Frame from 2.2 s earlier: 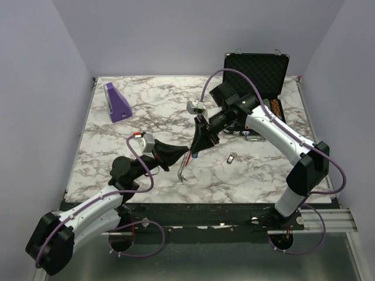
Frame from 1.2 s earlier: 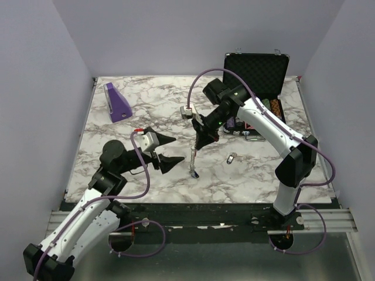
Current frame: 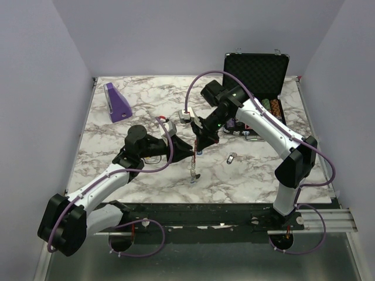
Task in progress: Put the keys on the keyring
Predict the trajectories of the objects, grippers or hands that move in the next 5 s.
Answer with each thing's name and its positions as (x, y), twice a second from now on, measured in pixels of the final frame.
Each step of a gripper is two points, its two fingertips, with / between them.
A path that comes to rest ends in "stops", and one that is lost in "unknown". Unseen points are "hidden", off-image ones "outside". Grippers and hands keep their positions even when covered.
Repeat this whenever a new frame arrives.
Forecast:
red keyring holder with metal chain: (194, 161) (194, 161) (192, 162) (189, 163) (188, 160) (187, 157) (186, 152) (186, 153) (189, 159) (188, 156) (188, 154)
key with blue tag: (199, 153) (198, 153) (197, 155) (195, 155) (193, 152) (191, 149) stops
robot's left gripper: (193, 148)/(195, 152) (195, 150)/(195, 150) (193, 154)/(193, 154) (189, 149)/(189, 149) (188, 146)/(188, 146) stops
robot's right gripper: (197, 150)/(197, 150) (197, 151)/(197, 151) (198, 155)/(194, 146) (199, 154)/(194, 145) (196, 155)/(193, 148) (193, 153)/(190, 147) (190, 148)/(188, 143) (189, 146)/(188, 141) (188, 144)/(187, 140) (190, 145)/(189, 142) (189, 144)/(189, 143)

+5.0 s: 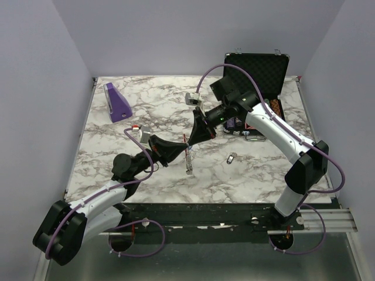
key with blue tag: (190, 147) (191, 148) (192, 148) (195, 147) (197, 147) (199, 146) (201, 146) (198, 145) stops
robot's left gripper: (187, 144)/(187, 144) (187, 144)/(187, 144) (184, 141)/(189, 150) (182, 139)/(187, 151) (191, 145)/(192, 152) (193, 143)/(194, 149) (193, 143)/(194, 148) (191, 142)/(193, 148) (192, 143)/(194, 147) (194, 144)/(195, 147) (195, 146)/(195, 146)
robot's right gripper: (189, 144)/(189, 143) (188, 144)/(188, 144) (190, 144)/(190, 144) (196, 142)/(196, 142) stops

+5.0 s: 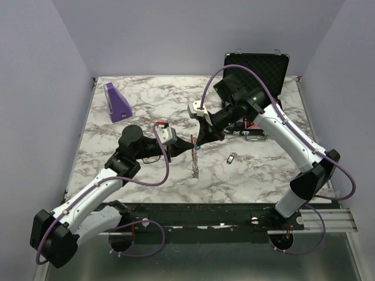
red keyring holder with metal chain: (194, 156) (193, 161) (192, 160) (190, 160) (188, 158) (181, 160) (176, 158) (174, 157) (176, 160) stops
key with blue tag: (197, 147) (193, 152) (193, 151) (193, 151) (191, 149) (184, 148) (178, 148) stops
robot's left gripper: (195, 146)/(195, 146) (193, 151)/(193, 151) (189, 155)/(189, 155) (191, 154)/(191, 154) (188, 148)/(188, 148) (178, 149)/(178, 149) stops
robot's right gripper: (197, 144)/(197, 144) (198, 151)/(193, 136) (207, 146)/(203, 132) (201, 154)/(196, 143) (217, 137)/(216, 125) (234, 153)/(238, 144) (234, 149)/(240, 143) (234, 155)/(238, 151) (234, 154)/(237, 151) (233, 154)/(235, 152) (232, 155)/(234, 153)

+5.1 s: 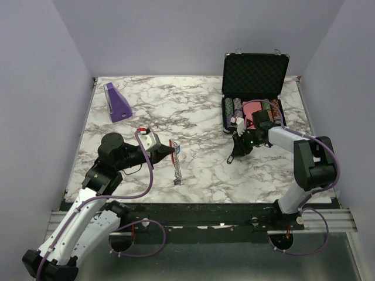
key with blue tag: (178, 149) (179, 149) (180, 149) (179, 149) (179, 149) (180, 154) (182, 155) stops
key with black tag: (232, 157) (231, 158) (231, 159) (232, 158) (233, 157) (230, 148) (221, 142) (218, 150) (213, 150) (214, 150) (227, 153)
robot's left gripper: (175, 149)/(175, 149) (175, 149)/(175, 149) (175, 149)/(175, 149) (175, 149)/(175, 149) (175, 150)/(175, 150) (176, 155)/(176, 155) (177, 158)/(177, 158) stops
robot's right gripper: (232, 155)/(233, 153) (232, 154)/(233, 153) (232, 156)/(233, 154) (232, 155)/(232, 155) (232, 152)/(232, 152) (229, 145)/(229, 145) (228, 134)/(228, 134) (222, 145)/(222, 145) (216, 148)/(216, 148) (213, 146)/(213, 146) (230, 150)/(230, 150)

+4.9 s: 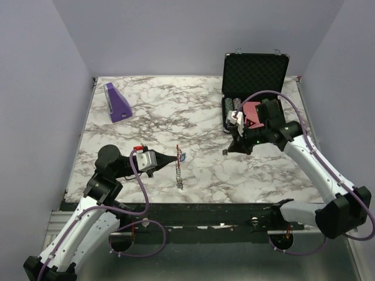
key with black tag: (226, 152) (230, 155) (235, 158) (238, 158) stops
robot's right gripper: (229, 150)/(229, 150) (246, 166)/(246, 166) (238, 158)/(238, 158) (237, 156)/(237, 156) (236, 156)/(237, 155) (234, 154)/(237, 151) (235, 152)/(238, 149) (234, 154)/(237, 151) stops

